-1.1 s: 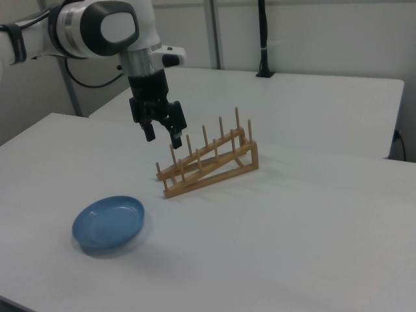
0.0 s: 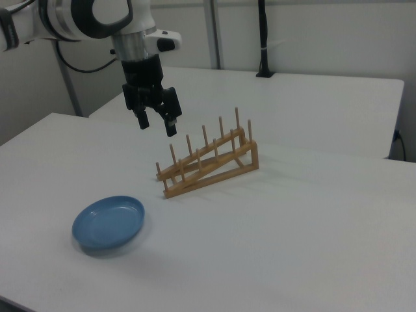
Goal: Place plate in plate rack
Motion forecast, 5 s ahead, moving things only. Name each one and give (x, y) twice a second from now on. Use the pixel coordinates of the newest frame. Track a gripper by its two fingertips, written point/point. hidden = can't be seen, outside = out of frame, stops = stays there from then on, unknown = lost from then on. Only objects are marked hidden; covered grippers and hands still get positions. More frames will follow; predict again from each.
blue plate: (109, 222) (109, 222) (109, 222) (109, 222) (109, 222) (109, 222) (108, 222) (108, 221) (107, 220) (107, 213) (110, 182)
gripper: (171, 134)/(146, 128) (171, 134)/(146, 128) (171, 135)/(146, 127) (169, 142)/(144, 133) (164, 166)/(135, 158) (158, 194)/(131, 188) (151, 210)/(128, 207) (149, 217)/(133, 215) (141, 218)/(138, 218) (141, 213)/(139, 213) (141, 178)/(140, 178)

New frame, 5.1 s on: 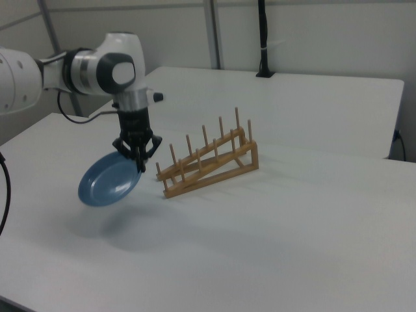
blue plate: (110, 179) (140, 141) (171, 104) (194, 92) (215, 83) (218, 99) (220, 115) (221, 121) (221, 125) stops
gripper: (142, 172)/(140, 173) (166, 130)/(164, 130) (189, 103)/(188, 103) (211, 86)/(209, 86) (230, 80)/(229, 80) (233, 95)/(232, 95) (233, 107)/(232, 108) (233, 116)/(232, 117) (239, 113)/(223, 119) (231, 105)/(210, 108) (167, 134)/(150, 127)

